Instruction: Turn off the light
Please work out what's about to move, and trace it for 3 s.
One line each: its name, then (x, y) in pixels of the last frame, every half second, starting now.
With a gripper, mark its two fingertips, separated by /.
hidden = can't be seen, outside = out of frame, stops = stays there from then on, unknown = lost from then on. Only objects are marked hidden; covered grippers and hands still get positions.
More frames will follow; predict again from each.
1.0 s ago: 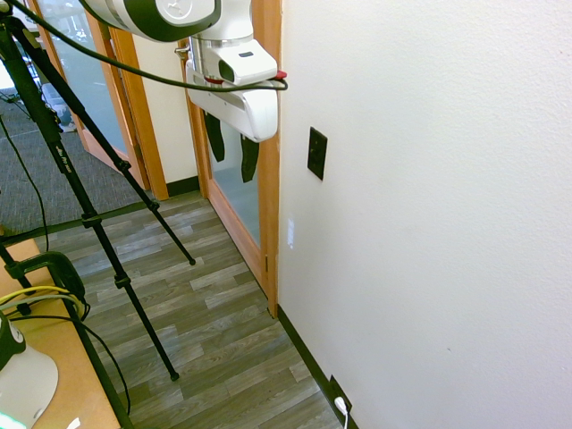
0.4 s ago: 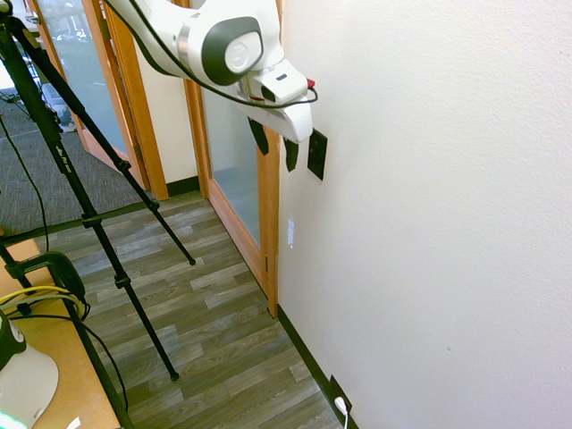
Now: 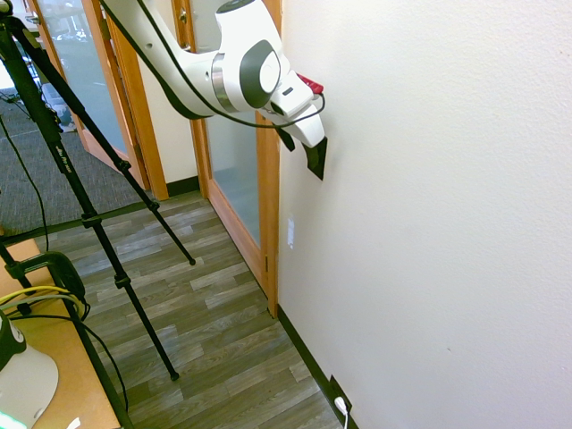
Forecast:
gripper: (315, 161)/(294, 148) (314, 155)/(295, 142) (312, 147)/(302, 140) (313, 154)/(312, 153) (313, 162)/(312, 162) stops

